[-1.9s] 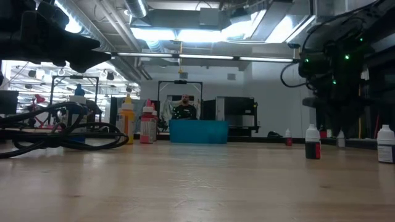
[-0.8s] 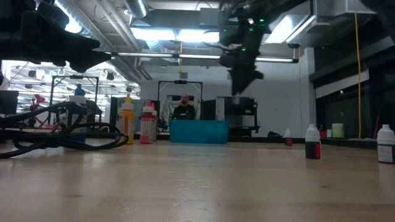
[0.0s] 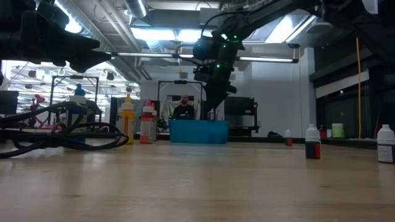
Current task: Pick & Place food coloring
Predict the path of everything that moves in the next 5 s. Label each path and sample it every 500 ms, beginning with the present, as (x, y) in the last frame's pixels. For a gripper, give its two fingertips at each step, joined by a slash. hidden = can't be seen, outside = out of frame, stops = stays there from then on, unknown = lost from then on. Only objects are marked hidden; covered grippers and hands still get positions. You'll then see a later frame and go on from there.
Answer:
robot's right gripper: (208, 115)/(211, 115) (209, 122)/(211, 123) (209, 129)/(212, 129) (210, 129)/(214, 129) (210, 129)/(214, 129) (214, 100)/(221, 102) (248, 101)/(262, 104) (321, 113)/(328, 115) (360, 129)/(366, 128) (360, 139)/(372, 139) (351, 139)/(373, 138)

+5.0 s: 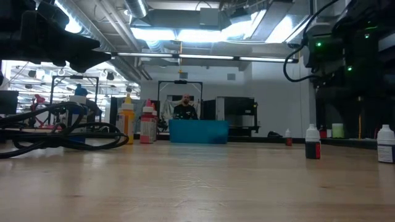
small pink food coloring bottle: hidden hidden hidden hidden hidden hidden hidden hidden (357, 125) (308, 99) (255, 101)
robot's right gripper: (351, 140)/(373, 138) (356, 140)/(380, 135) (375, 126)/(377, 125) (376, 129)/(369, 127) (382, 136)/(376, 133) (393, 142)/(388, 140) (393, 144)/(389, 142) (390, 144)/(389, 143) (362, 120)/(362, 119) (306, 97)/(307, 97) (253, 100)/(254, 100)

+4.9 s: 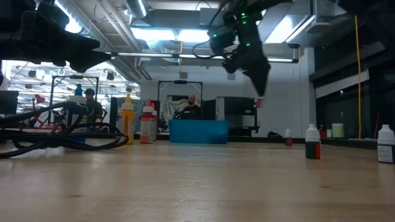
small pink food coloring bottle: (260, 100) (231, 106) (214, 112) hidden hidden hidden hidden hidden hidden hidden hidden
robot's right gripper: (261, 99)/(262, 99) (232, 106)/(233, 106) (216, 112)/(218, 111) (215, 124)/(217, 123) (214, 131)/(216, 130) (215, 131)/(217, 130) (214, 120)/(217, 119) (218, 107)/(224, 106) (217, 110)/(228, 109) (231, 110)/(237, 103) (258, 112)/(268, 109)

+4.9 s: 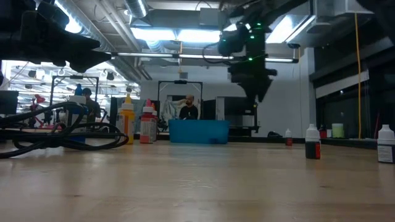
small red food coloring bottle: (288, 138) (288, 138) (288, 138) (288, 138) (288, 138) (276, 126) (243, 91) hidden hidden hidden hidden
robot's right gripper: (253, 110)/(262, 106) (273, 121)/(286, 119) (278, 136)/(292, 134) (281, 140)/(294, 138) (285, 140)/(292, 139) (274, 126)/(277, 126) (242, 92)/(244, 92) (222, 110)/(224, 110) (217, 126)/(219, 126) (218, 134)/(220, 134) (222, 134)/(226, 133)

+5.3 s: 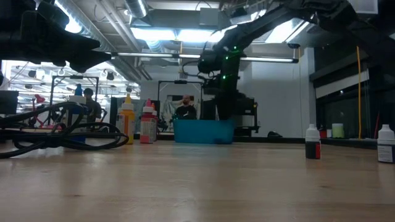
small dark food coloring bottle: hidden hidden hidden hidden hidden hidden (307, 129) (276, 104) (237, 101) hidden hidden
robot's right gripper: (222, 124)/(226, 124) (221, 104)/(231, 105) (259, 102)/(273, 104) (293, 121)/(307, 122) (306, 141)/(319, 141) (307, 142)/(316, 142) (307, 136)/(310, 136) (273, 102)/(275, 102) (234, 100)/(236, 101) (218, 121)/(221, 120) (221, 135)/(223, 135)

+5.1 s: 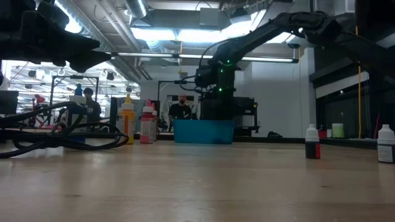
dark food coloring bottle with red label: (313, 142) (313, 142) (313, 142) (313, 142) (313, 142) (313, 142) (313, 142) (313, 142) (313, 142) (294, 125) (264, 96)
robot's right gripper: (221, 136)/(223, 136) (221, 135)/(225, 135) (217, 115)/(221, 116) (205, 87)/(218, 91) (224, 94)/(238, 97) (284, 102)/(295, 105) (295, 130)/(305, 133) (300, 145)/(309, 145) (302, 145)/(307, 145) (284, 127)/(285, 128) (240, 86)/(242, 88)

